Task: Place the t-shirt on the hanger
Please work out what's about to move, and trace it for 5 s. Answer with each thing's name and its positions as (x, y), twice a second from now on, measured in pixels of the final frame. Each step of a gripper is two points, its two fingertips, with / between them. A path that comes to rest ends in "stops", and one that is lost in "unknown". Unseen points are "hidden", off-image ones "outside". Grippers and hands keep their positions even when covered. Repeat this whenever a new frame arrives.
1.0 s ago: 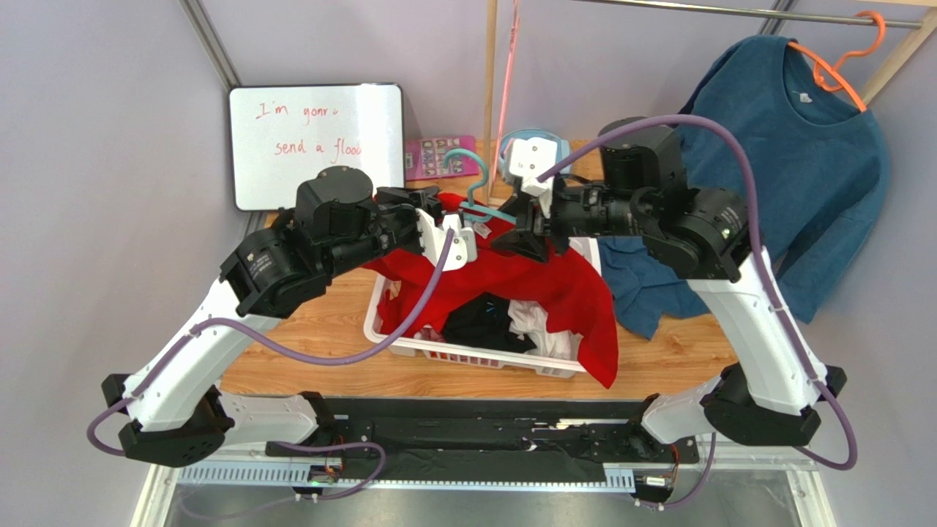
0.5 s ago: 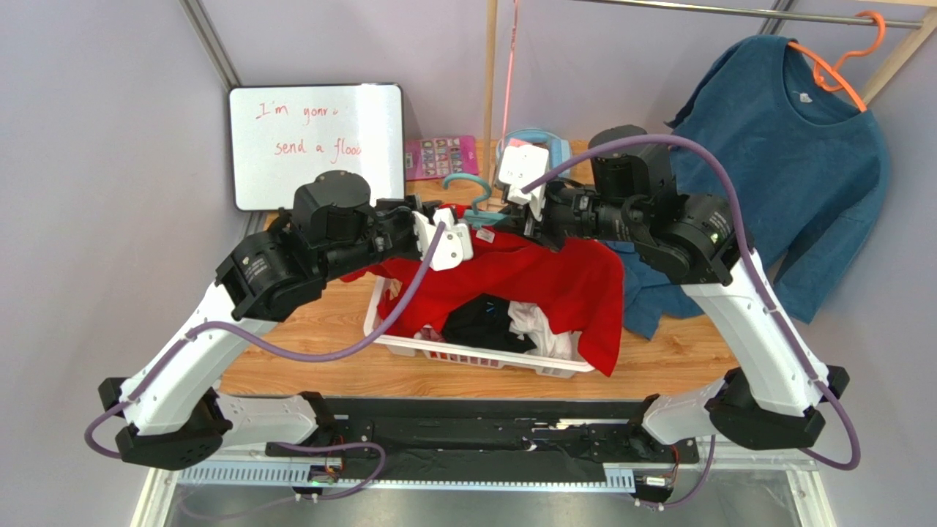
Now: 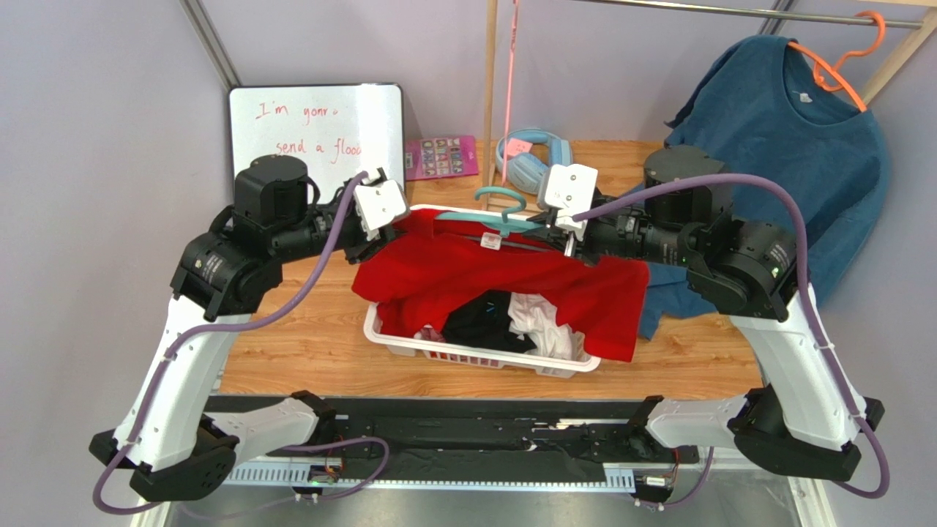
red t-shirt: (501, 278) (514, 224) (577, 190) (721, 192) (765, 212) (711, 222) (655, 212) (684, 163) (683, 156) (681, 157) (689, 171)
teal hanger: (505, 224) (565, 154) (690, 118) (865, 122) (865, 117) (756, 115) (686, 124) (743, 65) (746, 51) (747, 50) (753, 59)
robot's left gripper: (399, 208)/(408, 232) (378, 170)/(406, 225) (398, 176)/(425, 224) (429, 200)/(444, 249) (434, 205)/(447, 254) (433, 214)/(445, 262) (428, 221)/(441, 270) (428, 222)/(442, 272) (428, 223)/(442, 272) (429, 223)/(444, 270) (417, 226)/(440, 261)
robot's right gripper: (526, 227)/(527, 224) (568, 166)/(569, 163) (719, 132)/(723, 129) (886, 157)/(892, 156) outside (726, 120)/(730, 119) (702, 148)/(704, 147) (739, 84)/(742, 84) (738, 73)/(740, 73) (739, 72)/(742, 72) (731, 74)/(794, 71)

